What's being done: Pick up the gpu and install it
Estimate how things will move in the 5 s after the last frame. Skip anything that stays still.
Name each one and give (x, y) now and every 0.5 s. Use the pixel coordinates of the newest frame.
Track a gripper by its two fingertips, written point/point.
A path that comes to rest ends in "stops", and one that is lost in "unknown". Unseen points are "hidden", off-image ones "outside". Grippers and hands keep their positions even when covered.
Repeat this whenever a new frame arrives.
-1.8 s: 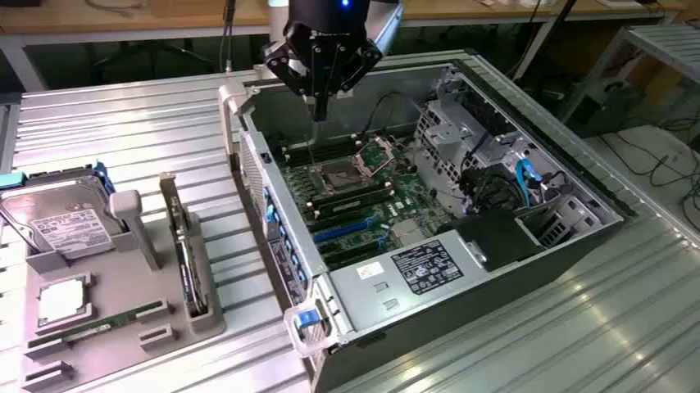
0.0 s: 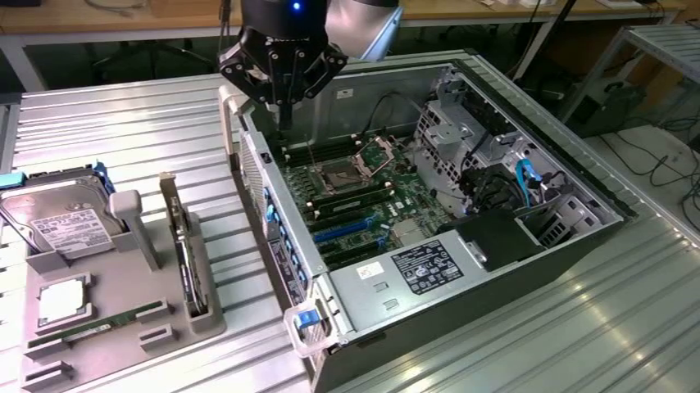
gripper: (284, 124)/(284, 124) (282, 124)/(282, 125) (280, 125)/(279, 125) (277, 126)/(277, 126) (275, 127)/(274, 127) (272, 127)/(272, 128) (270, 128)/(269, 128) (267, 129)/(266, 129) (264, 130)/(264, 130) stops

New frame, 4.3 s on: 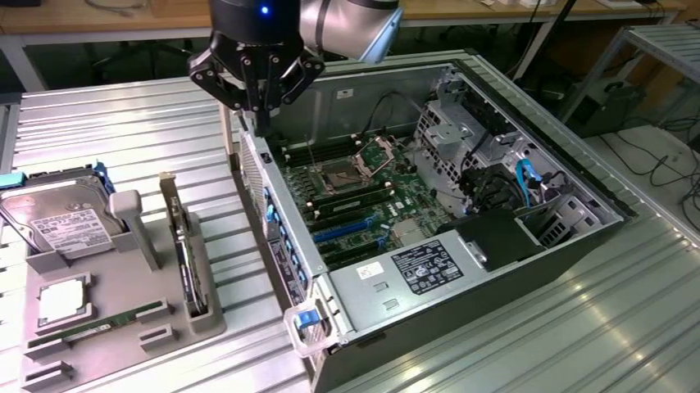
gripper: (263, 130)/(262, 130) (261, 131)/(260, 131) (258, 132)/(257, 132) (255, 133)/(254, 133) (252, 134)/(252, 134) (249, 135)/(249, 135) (246, 136)/(246, 136) (243, 138)/(243, 138) (240, 139)/(240, 139) (238, 140)/(237, 140) (234, 141)/(234, 141)

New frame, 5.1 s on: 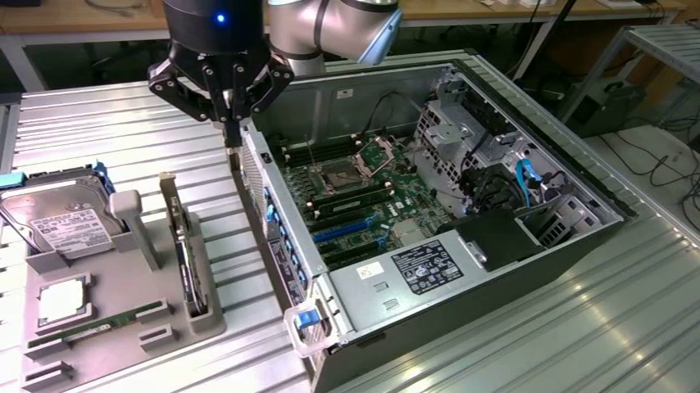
gripper: (234, 141)/(233, 141) (231, 142)/(230, 142) (226, 144)/(225, 144) (222, 145)/(222, 146) (220, 147)/(219, 147) (217, 148)/(216, 148) (213, 149)/(212, 149) (211, 150)/(210, 150) (208, 151)/(208, 151) (205, 153)/(205, 153) (203, 155)/(202, 155)

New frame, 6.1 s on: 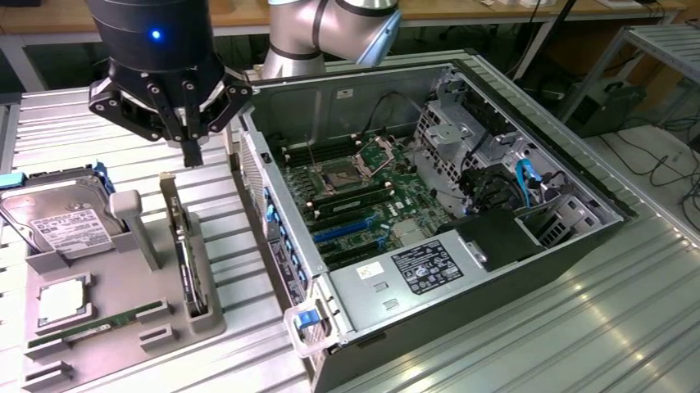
gripper: (194, 160)/(193, 160) (190, 163)/(189, 163) (185, 166)/(184, 166) (179, 169)/(178, 169) (173, 173)/(173, 173) (167, 176)/(166, 177) (161, 180)/(161, 180) (156, 184)/(155, 184) (150, 187)/(150, 187) stops

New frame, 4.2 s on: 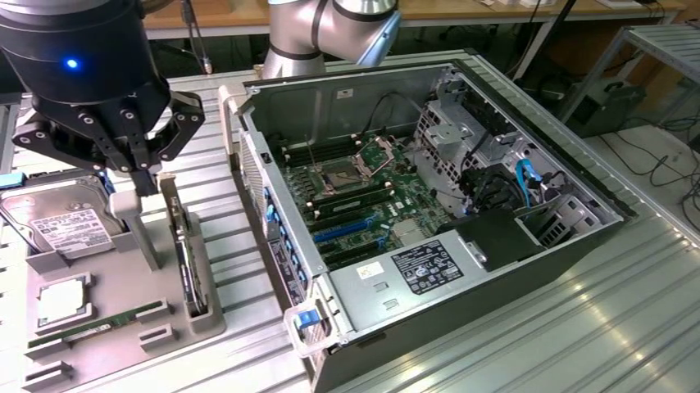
gripper: (149, 188)/(149, 189) (149, 188)/(149, 189) (149, 188)/(149, 189) (150, 188)/(148, 189) (160, 186)/(137, 191) (173, 182)/(122, 191) (179, 180)/(116, 194) (180, 183)/(117, 197) (181, 186)/(119, 201) (181, 189)/(120, 204) (182, 192)/(122, 207)

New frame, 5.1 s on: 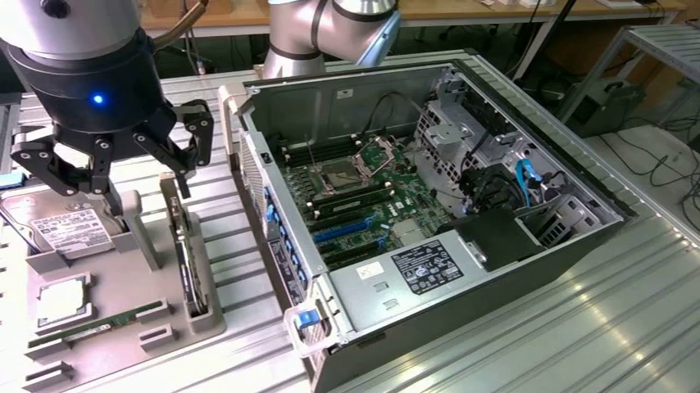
gripper: (182, 193)/(122, 208) (183, 195)/(123, 210) (183, 196)/(124, 212) (184, 199)/(125, 215) (185, 202)/(127, 218) (186, 205)/(129, 221) (187, 207)/(130, 223) (187, 209)/(130, 225) (187, 210)/(131, 226) stops

